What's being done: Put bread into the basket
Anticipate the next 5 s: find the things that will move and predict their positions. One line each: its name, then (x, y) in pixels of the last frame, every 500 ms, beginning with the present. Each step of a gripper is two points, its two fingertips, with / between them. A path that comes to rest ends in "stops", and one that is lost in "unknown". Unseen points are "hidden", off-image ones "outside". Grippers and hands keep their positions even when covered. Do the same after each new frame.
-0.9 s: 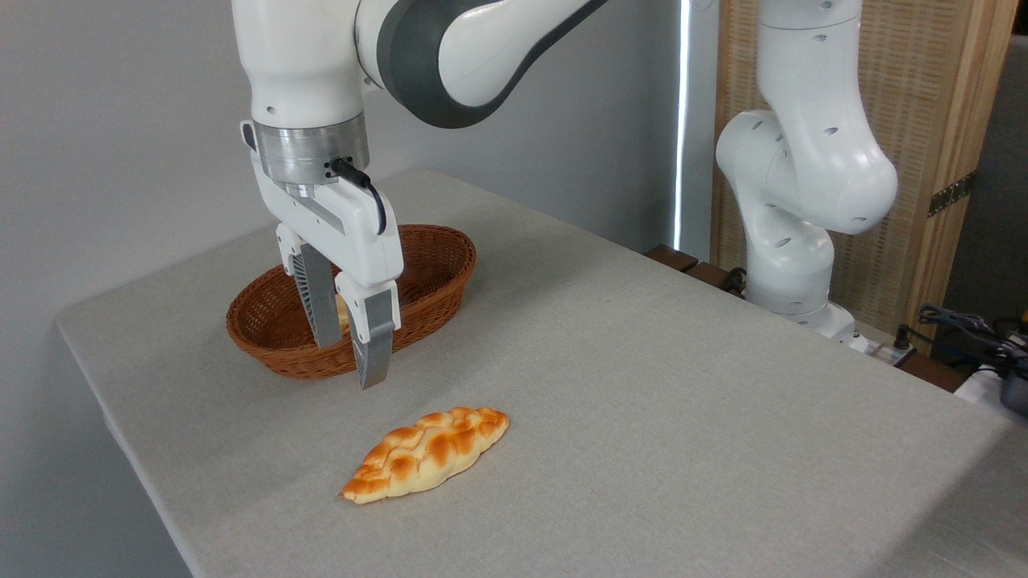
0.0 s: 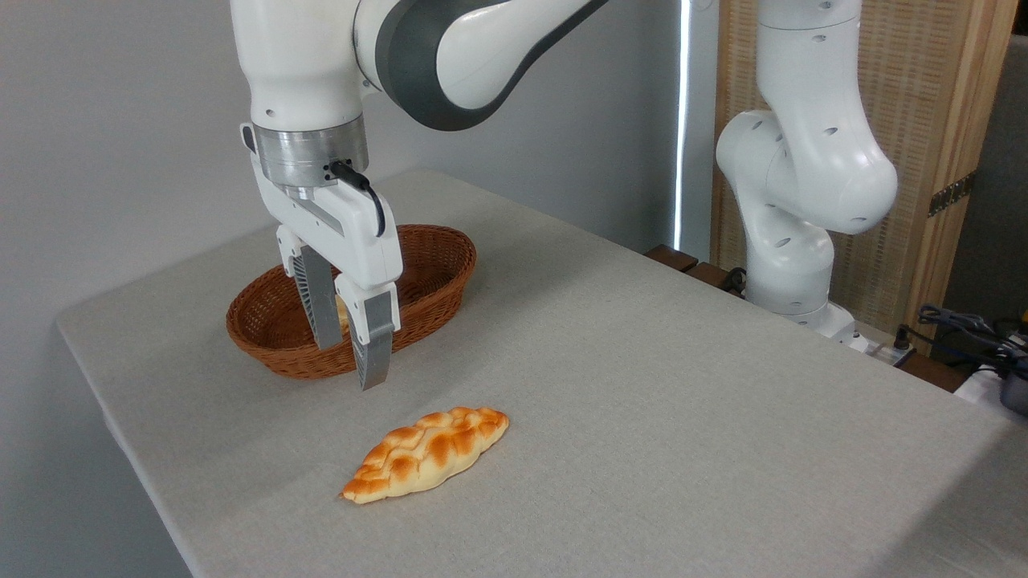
long braided golden bread: (426, 454) (426, 454) (426, 454) (426, 454) (423, 448) (419, 442) (417, 438) (416, 437) (415, 437) (411, 434) (372, 396)
white gripper with gray fingers: (328, 345)/(373, 385) (353, 374)/(397, 413) (379, 402)/(422, 440) (405, 430)/(447, 467) (405, 432)/(442, 464) (406, 434)/(437, 461) (406, 435)/(432, 458) (406, 435)/(429, 457) (406, 435)/(426, 455) (406, 435)/(422, 449) (370, 398)/(383, 410)

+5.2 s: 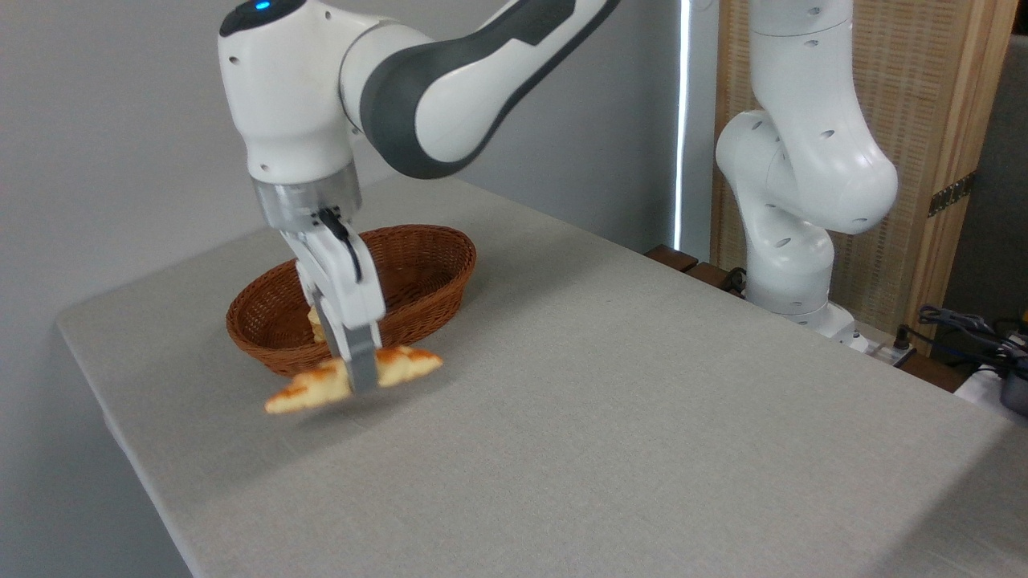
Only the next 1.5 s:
long braided golden bread: (353, 377) (327, 300) (325, 281) (327, 289)
white gripper with gray fingers: (352, 379)/(365, 392) (325, 301)/(337, 313) (322, 283)/(334, 296) (315, 285)/(336, 309)

